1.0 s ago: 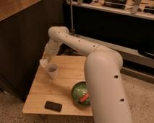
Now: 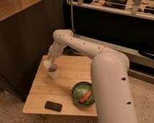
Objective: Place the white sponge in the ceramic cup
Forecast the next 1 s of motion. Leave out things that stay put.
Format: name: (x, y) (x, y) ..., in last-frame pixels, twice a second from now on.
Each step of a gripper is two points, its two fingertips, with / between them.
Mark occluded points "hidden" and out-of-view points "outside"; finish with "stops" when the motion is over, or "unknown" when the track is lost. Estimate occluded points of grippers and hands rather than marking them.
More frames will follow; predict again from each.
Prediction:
white sponge: (48, 64) (49, 65) (53, 68)
robot's right gripper: (55, 65)/(44, 57) (57, 66)/(45, 56) (58, 66)/(46, 56)

